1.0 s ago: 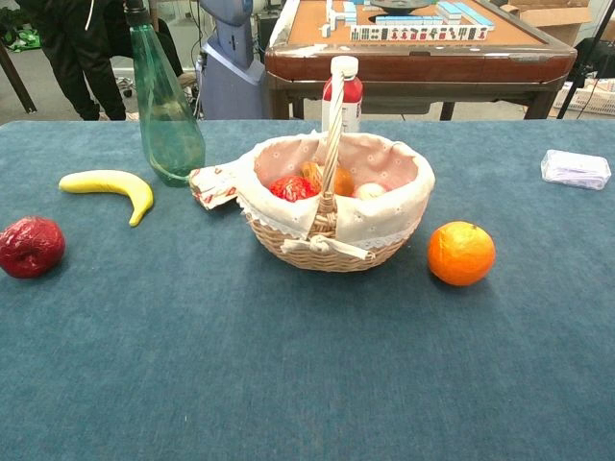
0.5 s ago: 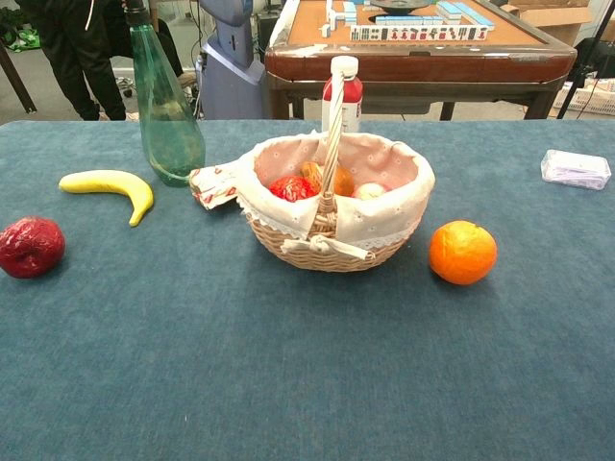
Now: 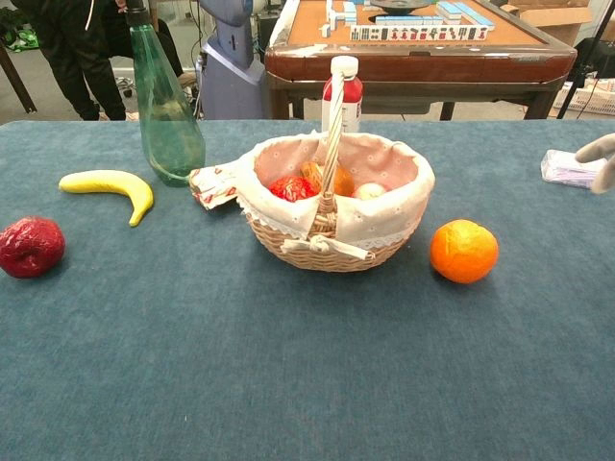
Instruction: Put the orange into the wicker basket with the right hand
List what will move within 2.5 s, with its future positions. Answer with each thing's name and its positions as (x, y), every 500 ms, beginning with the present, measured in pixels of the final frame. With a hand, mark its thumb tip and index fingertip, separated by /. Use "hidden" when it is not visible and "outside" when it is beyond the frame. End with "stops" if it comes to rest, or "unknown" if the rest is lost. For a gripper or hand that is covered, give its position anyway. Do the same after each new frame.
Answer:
orange: (464, 252) (464, 252) (467, 247) (478, 209) (452, 134) (352, 165)
right robot hand: (613, 235)/(578, 158) (526, 260)/(464, 188) (502, 279)/(445, 212) (501, 235)/(454, 178) (490, 161)/(440, 94) (446, 170)/(393, 95)

